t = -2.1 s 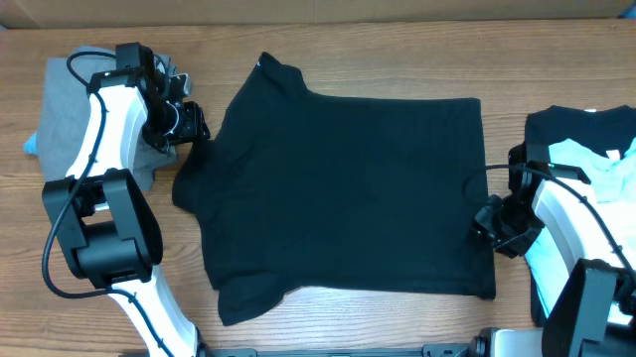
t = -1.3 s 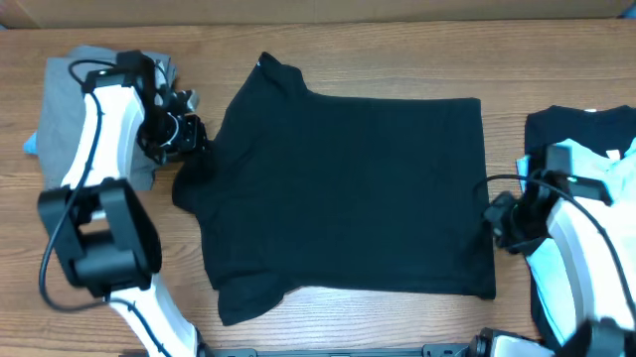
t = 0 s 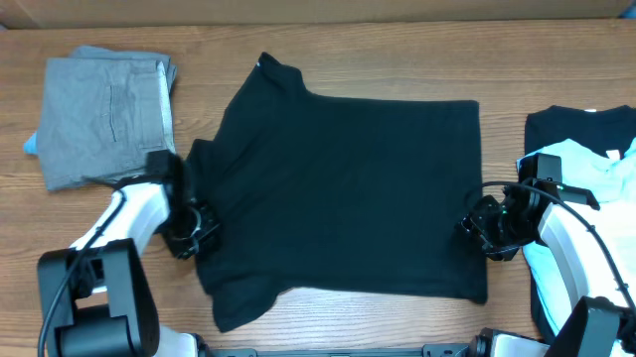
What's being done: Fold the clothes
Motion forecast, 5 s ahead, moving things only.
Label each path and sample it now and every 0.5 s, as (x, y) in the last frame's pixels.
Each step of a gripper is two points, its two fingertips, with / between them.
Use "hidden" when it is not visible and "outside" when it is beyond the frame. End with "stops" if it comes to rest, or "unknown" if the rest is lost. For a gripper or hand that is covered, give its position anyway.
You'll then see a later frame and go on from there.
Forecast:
black T-shirt: (331, 195) (304, 207) (304, 207) (304, 207) (312, 208) stops
robot's left gripper: (213, 246)/(213, 246) (188, 258)/(189, 257) (177, 251)/(186, 243) (128, 179)/(160, 157) (146, 165)/(176, 148) (193, 121)/(227, 121) (233, 114)/(249, 112) (226, 141)/(234, 137) (216, 135)/(241, 122) (210, 95)/(234, 87) (222, 109)/(225, 108)
robot's right gripper: (456, 227)/(471, 243) (454, 203)/(471, 218) (444, 185)/(461, 196) (447, 192)/(455, 197) (472, 203)/(480, 208) (478, 129)/(496, 142) (447, 127)/(468, 139) (445, 120)/(466, 132) (443, 137)/(459, 146) (465, 156)/(466, 158) (469, 143)/(482, 152)

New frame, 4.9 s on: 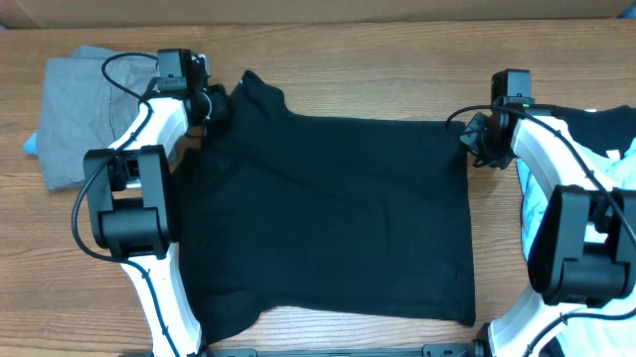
robot's left gripper: (216, 108)/(230, 103) (211, 116)/(211, 116) (200, 111)/(224, 103) (204, 80)/(233, 75) (209, 83)/(238, 79) (209, 85)/(238, 81) (210, 85)/(238, 81) (210, 87)/(238, 83) (209, 66)/(235, 64) (223, 76)/(248, 74) (242, 79)/(243, 79)
robot's right gripper: (469, 144)/(481, 152) (465, 127)/(482, 137) (455, 115)/(479, 127) (445, 117)/(467, 125) (445, 114)/(461, 119) (445, 112)/(463, 118) (446, 114)/(462, 119) (454, 121)/(454, 122) (467, 127)/(467, 127) stops

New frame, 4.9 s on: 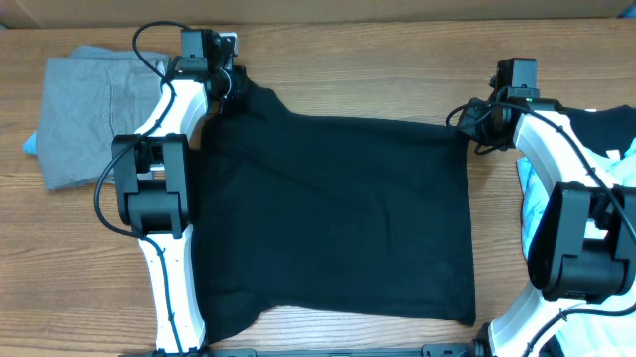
black T-shirt: (315, 211) (317, 206) (319, 198) (318, 207) (318, 216) (317, 225) stops
robot's left gripper: (243, 79)/(244, 79) (229, 68)/(229, 68) (225, 48)/(225, 48) (230, 83)/(231, 83) (224, 119)/(224, 119) (214, 148)/(214, 148) (218, 193)/(219, 193) (198, 194)/(232, 189) (191, 140)/(218, 137) (230, 157)/(241, 157) (250, 174)/(260, 175)
robot's right gripper: (470, 128)/(470, 128) (481, 119)/(481, 119) (490, 119)/(490, 119) (487, 120)/(487, 120) (488, 138)/(488, 138) (479, 172)/(479, 173) (484, 187)/(488, 189) (475, 187)/(503, 199) (465, 158)/(491, 171) stops

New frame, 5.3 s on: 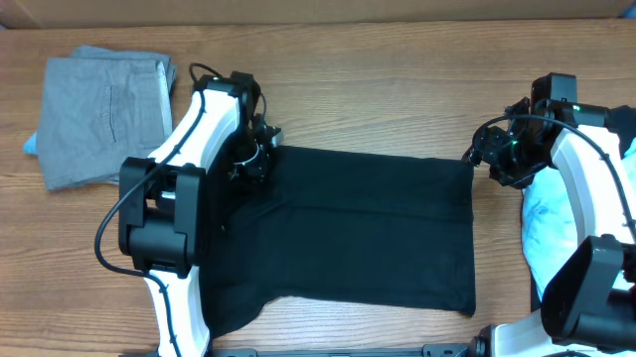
robot's left gripper: (262, 189)/(264, 189) (271, 200)/(272, 201) (298, 209)/(301, 210) (249, 178)/(272, 182) (267, 199)/(269, 200) (284, 208)/(284, 208) (262, 187)/(277, 191) (256, 191)/(272, 195) (261, 186)/(269, 188) (260, 188)/(273, 191) (268, 201)/(269, 201)

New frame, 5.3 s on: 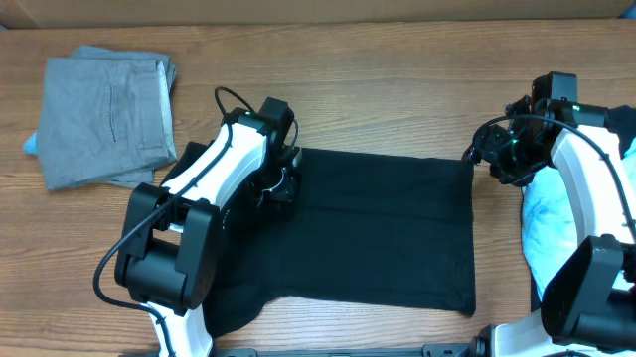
black T-shirt: (317, 228) (317, 228) (317, 228) (317, 228) (317, 228) (318, 223) (320, 212) (323, 196) (323, 195) stops
robot's left gripper: (283, 208)/(284, 208) (291, 214)/(291, 214) (266, 182)/(283, 185) (289, 207)/(289, 207) (253, 148)/(257, 148) (236, 159)/(237, 159) (242, 142)/(243, 142) (220, 103)/(223, 102) (204, 84)/(222, 80) (204, 90)/(222, 86) (212, 92)/(232, 88)
robot's right gripper: (463, 158)/(490, 171) (463, 158)/(490, 172) (463, 157)/(490, 171) (463, 157)/(490, 171) (466, 155)/(469, 156) (449, 173)/(449, 173) (440, 141)/(440, 141) (438, 122)/(440, 123) (451, 131)/(451, 131) (461, 129)/(461, 129) (501, 138)/(501, 138)

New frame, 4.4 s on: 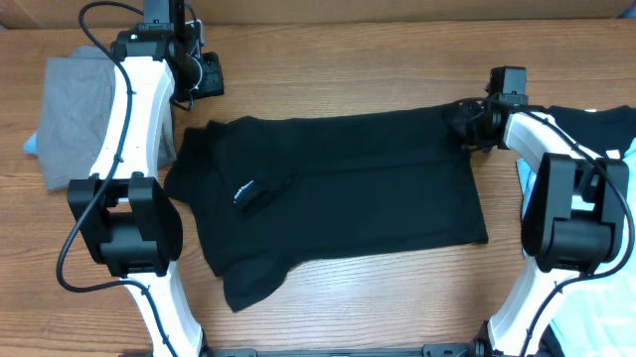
black T-shirt: (324, 192) (326, 191) (326, 191) (326, 191) (326, 191) (337, 189) (348, 187) (353, 186) (342, 182) (335, 179) (335, 179)
robot's left gripper: (204, 90)/(222, 85) (207, 91)/(227, 86) (220, 103)/(240, 99) (219, 103)/(240, 99) (220, 103)/(240, 99) (219, 103)/(240, 99) (219, 106)/(241, 101) (245, 129)/(245, 129) (232, 134)/(233, 134) (215, 106)/(231, 103) (192, 93)/(216, 91)
robot's right gripper: (458, 129)/(458, 129) (502, 138)/(502, 138) (454, 129)/(461, 134) (452, 124)/(471, 133) (454, 131)/(471, 138) (461, 140)/(461, 140) (491, 143)/(496, 148) (509, 107)/(529, 121) (503, 115)/(523, 129) (471, 133)/(491, 144) (480, 146)/(506, 161)

